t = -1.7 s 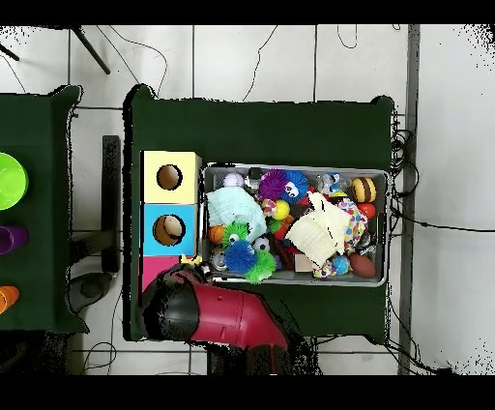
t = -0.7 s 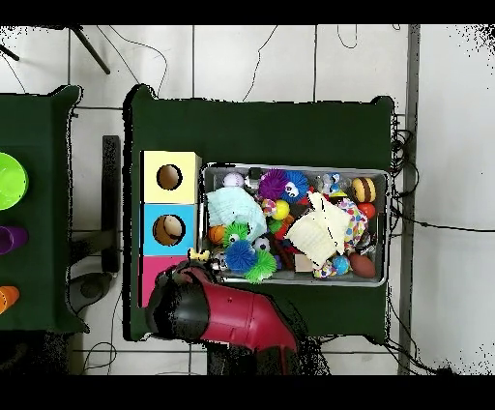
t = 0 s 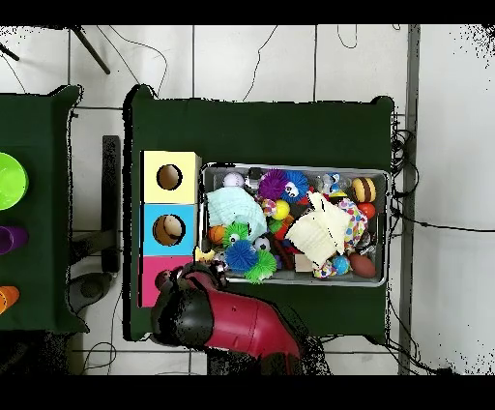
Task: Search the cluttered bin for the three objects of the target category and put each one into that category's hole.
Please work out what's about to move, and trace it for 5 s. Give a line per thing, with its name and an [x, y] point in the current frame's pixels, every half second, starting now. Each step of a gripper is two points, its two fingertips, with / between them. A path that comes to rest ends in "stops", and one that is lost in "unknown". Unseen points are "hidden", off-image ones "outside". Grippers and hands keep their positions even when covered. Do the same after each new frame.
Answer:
yellow toy duck: [205, 256] [203, 265] [200, 277] [198, 291] [198, 299] [195, 304] [191, 307] [189, 309] [185, 312] [181, 313] [180, 313]
blue spiky ball: [241, 256] [241, 257] [239, 259] [236, 262] [233, 265] [231, 266] [229, 267] [228, 268] [227, 268] stops
gripper: [205, 261]/[208, 261] [205, 268]/[209, 267] [202, 280]/[205, 279] [198, 294]/[202, 294] [199, 304]/[203, 303] [196, 309]/[200, 308] [192, 311]/[196, 311] [189, 313]/[192, 312] [186, 315]/[189, 314] [180, 317]/[184, 317] [180, 317]/[184, 317]

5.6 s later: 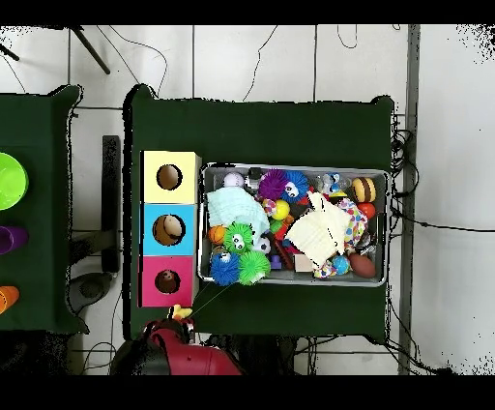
yellow toy duck: [181, 313] [180, 312] [180, 310] [180, 309] [181, 309] [181, 309] [179, 307] [178, 304] [177, 294] [177, 281] [177, 275]
gripper: [180, 317]/[184, 317] [179, 317]/[183, 317] [179, 316]/[182, 316] [178, 315]/[181, 315] [180, 314]/[184, 314] [181, 315]/[184, 314] [178, 314]/[181, 314] [176, 312]/[180, 312] [176, 304]/[180, 304] [176, 288]/[180, 288] [177, 283]/[180, 283]

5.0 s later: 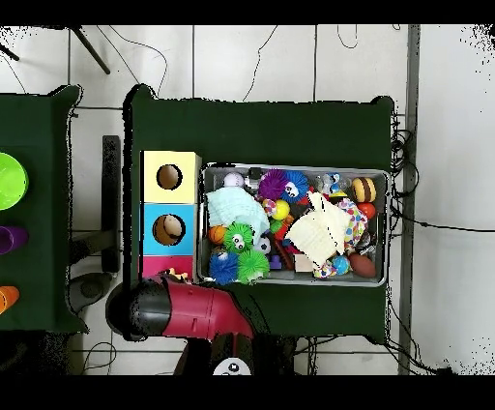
yellow toy duck: [177, 275] [173, 272] [171, 270] [171, 269] [171, 268] [171, 268] [170, 268] [169, 267] [169, 268] [172, 272] [175, 274]
gripper: [177, 283]/[180, 283] [175, 279]/[179, 279] [169, 279]/[173, 279] [171, 277]/[174, 277] [171, 275]/[174, 275] [171, 275]/[174, 275] [170, 275]/[174, 275] [169, 275]/[173, 274] [169, 275]/[173, 274] [172, 278]/[176, 278] [175, 281]/[178, 281]

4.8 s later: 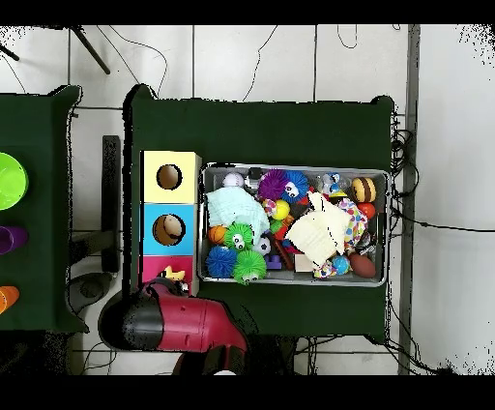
yellow toy duck: [174, 274] [175, 275] [175, 278] [171, 280] [166, 283] [166, 284] hidden hidden hidden hidden hidden
green spiky ball: [249, 266] [249, 266] [249, 266] [248, 266] [247, 266] [247, 266] [262, 264] [269, 264] stops
gripper: [174, 281]/[178, 281] [175, 281]/[179, 281] [175, 284]/[179, 284] [171, 287]/[174, 287] [167, 290]/[171, 290] [167, 291]/[172, 290] [159, 292]/[175, 290] [156, 293]/[173, 292] [157, 295]/[173, 293] [156, 294]/[173, 292] [167, 286]/[185, 285]

